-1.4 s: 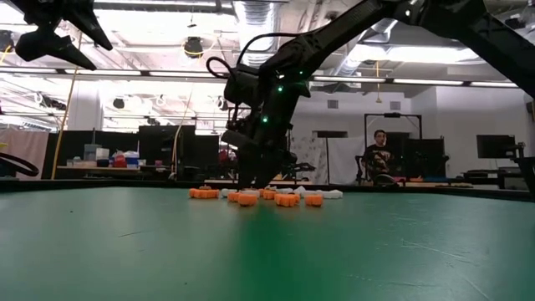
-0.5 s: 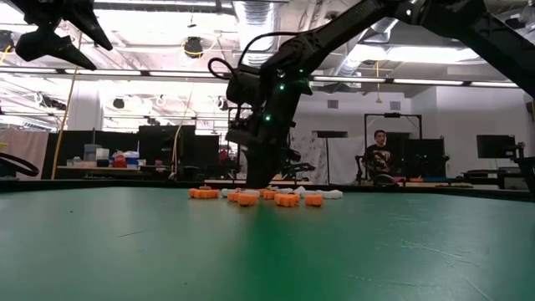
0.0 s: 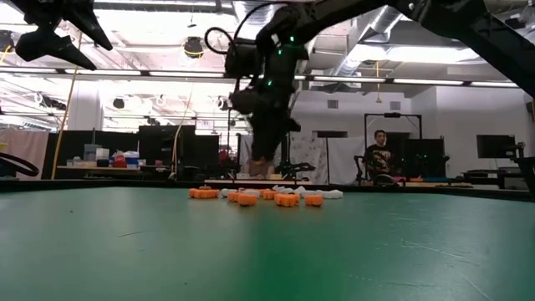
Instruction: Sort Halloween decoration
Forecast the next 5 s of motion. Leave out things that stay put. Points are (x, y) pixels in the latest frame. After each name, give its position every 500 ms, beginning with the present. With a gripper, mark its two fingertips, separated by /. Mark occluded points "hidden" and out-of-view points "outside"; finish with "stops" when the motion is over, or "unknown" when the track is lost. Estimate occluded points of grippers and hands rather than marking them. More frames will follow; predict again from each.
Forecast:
robot's right gripper: (261, 158)/(264, 159) (313, 85)/(315, 89) (510, 46)/(513, 50) outside outside outside outside (382, 48)/(396, 67) (266, 75)/(275, 91) (208, 82)/(215, 90) (207, 110)/(215, 115)

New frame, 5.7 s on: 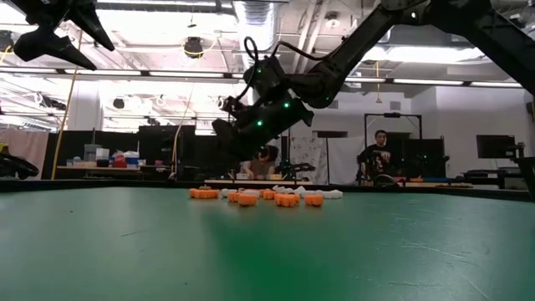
orange Halloween decoration: (205, 189) (205, 189) (205, 189) (205, 189) (207, 190) (209, 190) (210, 190) (214, 170) (252, 135) (310, 115) hidden
robot's right gripper: (207, 163)/(217, 164) (204, 164)/(218, 163) (199, 172)/(214, 172) (196, 171)/(212, 170) (197, 188)/(213, 187) (199, 188)/(211, 187) (203, 189)/(208, 188) (206, 168)/(211, 169) (245, 127)/(249, 130) (359, 84)/(360, 89) outside

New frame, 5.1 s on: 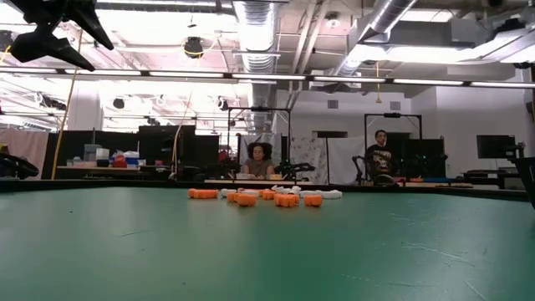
orange Halloween decoration: (313, 200) (313, 200) (313, 200) (313, 200) (313, 200) (313, 200) (313, 200) (315, 200) (316, 201) (268, 151) (206, 88)
robot's left gripper: (96, 68)/(111, 48) (98, 73)/(113, 54) (97, 73)/(111, 54) (98, 63)/(110, 42) (93, 57)/(104, 34) (87, 62)/(99, 41) (78, 66)/(88, 45) (72, 61)/(80, 37) stops
robot's right gripper: outside outside outside (358, 80)/(372, 96) (319, 166)/(333, 175) (296, 142)/(309, 149) (306, 151)/(323, 157) (312, 191)/(330, 193) (303, 207)/(321, 209) (305, 178)/(306, 178) (209, 89)/(209, 89)

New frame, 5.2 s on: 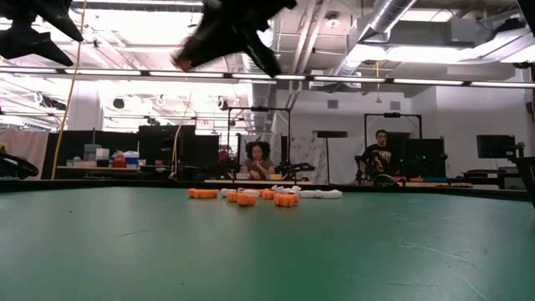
robot's left gripper: (73, 63)/(80, 40) (72, 62)/(79, 39) (74, 58)/(80, 33) (74, 58)/(78, 32) (74, 57)/(77, 32) (70, 46)/(66, 14) (70, 49)/(66, 19) (72, 50)/(70, 21) (72, 50)/(70, 21) (72, 50)/(70, 21) (74, 52)/(73, 25)
robot's right gripper: (178, 58)/(178, 58) outside outside outside outside outside outside outside outside outside outside

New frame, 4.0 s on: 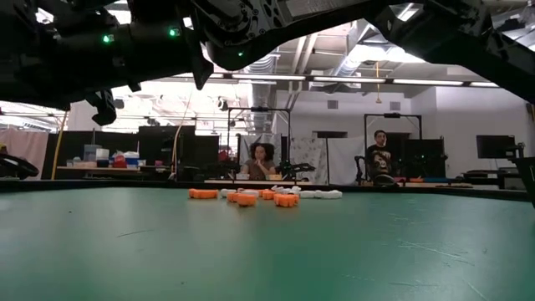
yellow plastic basket: hidden hidden hidden hidden hidden hidden hidden (13, 171) (18, 171) (25, 171) (25, 171)
robot's left gripper: (72, 50)/(70, 21) (72, 50)/(70, 21) (74, 52)/(73, 25) (51, 62)/(51, 52) (5, 58)/(5, 58) outside outside outside (49, 143)/(49, 143) outside outside
robot's right gripper: outside outside outside (55, 59)/(55, 59) outside outside outside outside outside outside outside

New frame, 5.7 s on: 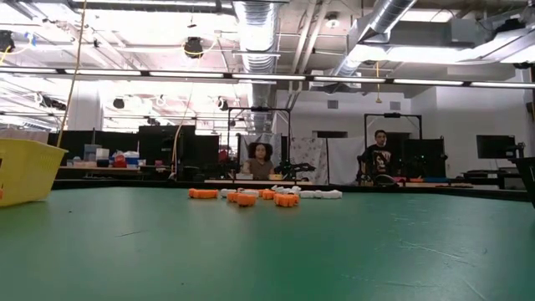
robot's right gripper: outside outside outside outside outside outside outside outside outside (267, 80)/(278, 87) (264, 143)/(282, 151)

